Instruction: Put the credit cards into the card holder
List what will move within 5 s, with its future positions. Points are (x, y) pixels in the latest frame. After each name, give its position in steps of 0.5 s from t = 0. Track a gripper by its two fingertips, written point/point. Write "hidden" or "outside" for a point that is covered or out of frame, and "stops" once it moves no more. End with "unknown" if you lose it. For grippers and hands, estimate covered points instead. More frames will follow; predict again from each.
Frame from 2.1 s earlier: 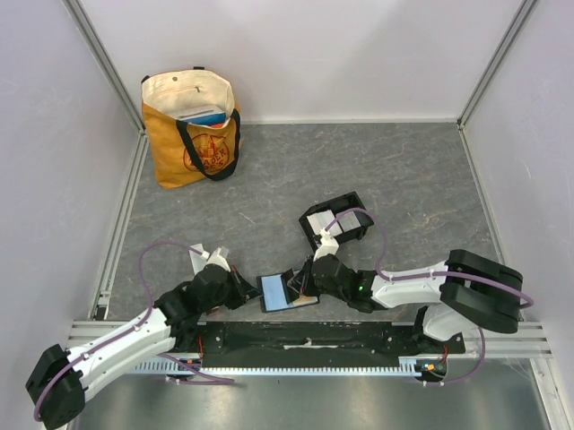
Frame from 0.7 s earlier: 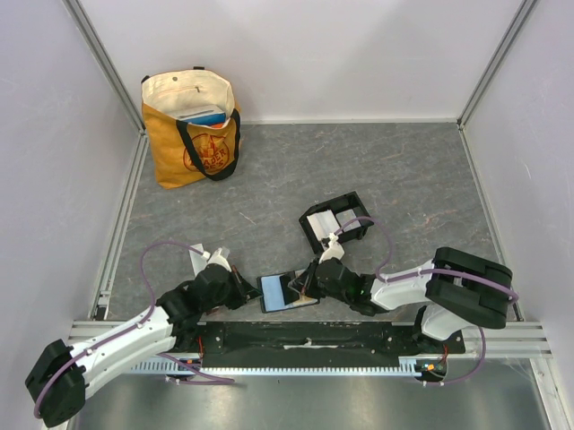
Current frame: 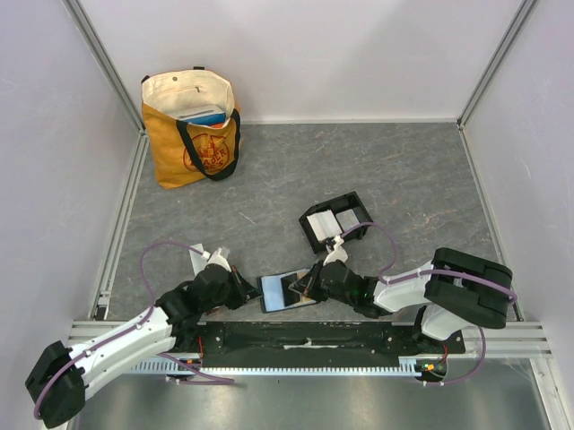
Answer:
black credit card: (291, 289) (285, 291) (286, 291) (281, 292) (274, 293) stops
robot's right gripper: (291, 287)/(291, 287) (285, 289)/(285, 289) (281, 285)/(294, 287) (274, 288)/(287, 289) (279, 293)/(281, 292) (278, 286)/(292, 284) (307, 258)/(326, 257) (316, 255)/(336, 255) (323, 270)/(342, 266) (325, 254)/(348, 246) (326, 244)/(349, 236)

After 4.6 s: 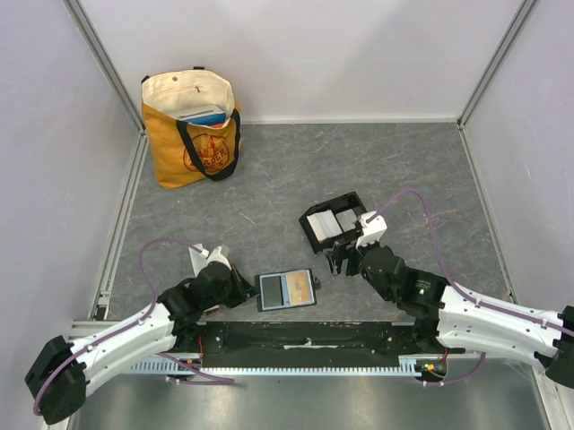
robot's left gripper: (258, 292)/(258, 292) (258, 290)/(258, 290) (258, 288)/(258, 288) (260, 279)/(260, 279) (258, 278)/(258, 278) (260, 279)/(260, 279) stops
robot's right gripper: (325, 250)/(348, 242) (327, 242)/(351, 235) (316, 246)/(341, 240) (313, 262)/(335, 257) (317, 271)/(338, 267) (321, 244)/(344, 242) (327, 219)/(352, 216) (320, 219)/(343, 216) (315, 221)/(338, 219) (317, 218)/(335, 218) (325, 217)/(332, 217)

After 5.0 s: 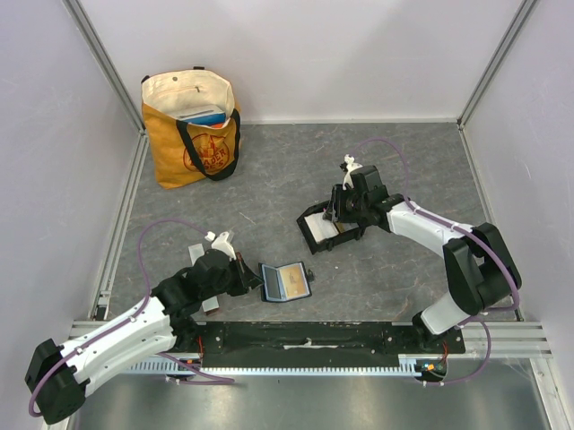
black credit card: (339, 217) (337, 216) (336, 215) (335, 215) (335, 215) (335, 214) (335, 213) (339, 208) (351, 239) (354, 271) (344, 276)
robot's right gripper: (325, 217)/(332, 217) (327, 217)/(330, 217) (327, 215)/(346, 214) (320, 221)/(336, 221) (319, 224)/(330, 224) (324, 223)/(327, 223) (330, 218)/(330, 218) (336, 213)/(336, 213) (356, 227)/(356, 227) (354, 270)/(354, 270) (352, 271)/(352, 271)

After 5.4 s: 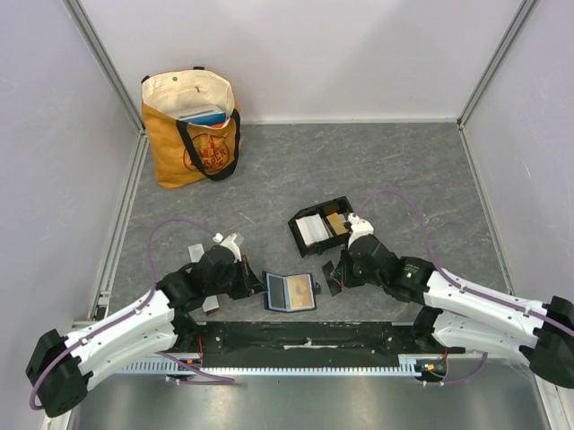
black credit card: (332, 278) (278, 271) (276, 270) (287, 271) (299, 272) (309, 279) (308, 287) (300, 290) (292, 291) (284, 292) (292, 292)
robot's left gripper: (266, 288)/(266, 288) (271, 287)/(271, 287) (271, 287)/(271, 287) (271, 287)/(271, 287) (269, 289)/(269, 289) (257, 299)/(257, 299) stops
robot's right gripper: (332, 274)/(332, 274) (280, 268)/(280, 268) (279, 266)/(279, 266) (281, 268)/(281, 268) (304, 267)/(304, 267) (309, 278)/(309, 278) (312, 283)/(312, 283) (303, 284)/(303, 284) (291, 286)/(291, 286) (285, 287)/(285, 287) (295, 287)/(295, 287)

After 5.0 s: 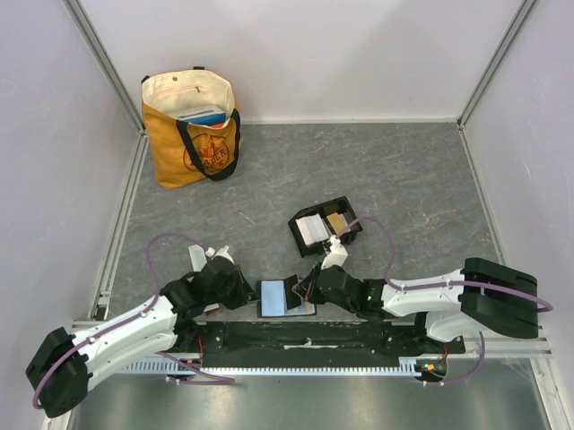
black card holder wallet: (286, 298) (287, 297) (286, 297) (285, 299) (286, 298) (285, 298) (285, 298) (285, 298) (286, 288) (290, 287) (294, 287)
black credit card: (292, 292) (290, 295) (286, 296) (280, 299) (279, 298) (273, 298) (271, 297) (271, 297) (273, 288) hidden hidden
robot's left gripper: (260, 297)/(260, 297) (260, 297)/(260, 297) (260, 297)/(260, 297) (260, 296)/(260, 296) (260, 294)/(260, 294) (260, 295)/(260, 295) (259, 295)/(259, 295) (259, 294)/(259, 294) (263, 283)/(263, 283) (275, 279)/(278, 278) (293, 286)/(298, 285)
robot's right gripper: (294, 287)/(294, 287) (292, 291)/(292, 291) (287, 294)/(287, 294) (283, 298)/(283, 298) (279, 294)/(291, 296) (273, 299)/(282, 299) (277, 292)/(277, 292) (276, 296)/(276, 296) (297, 281)/(312, 280) (318, 289)/(336, 289) (322, 281)/(340, 281)

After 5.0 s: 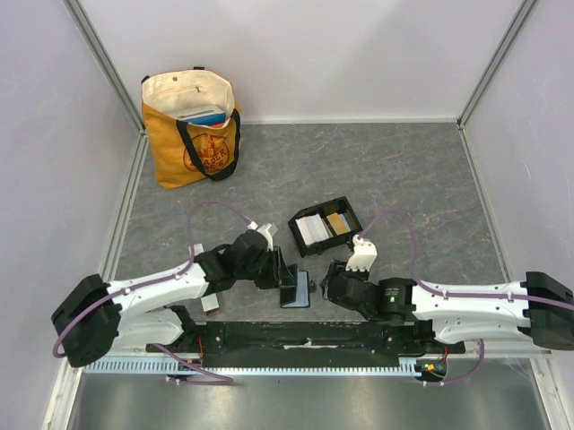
robot's right gripper: (322, 282)/(340, 283) (332, 279)/(341, 279) (332, 278)/(340, 278) (321, 277)/(322, 277) (313, 279)/(313, 279) (318, 281)/(318, 281) (322, 279)/(322, 279) (325, 280)/(325, 280) (314, 283)/(314, 283) (312, 284)/(312, 284) (306, 281)/(306, 281)

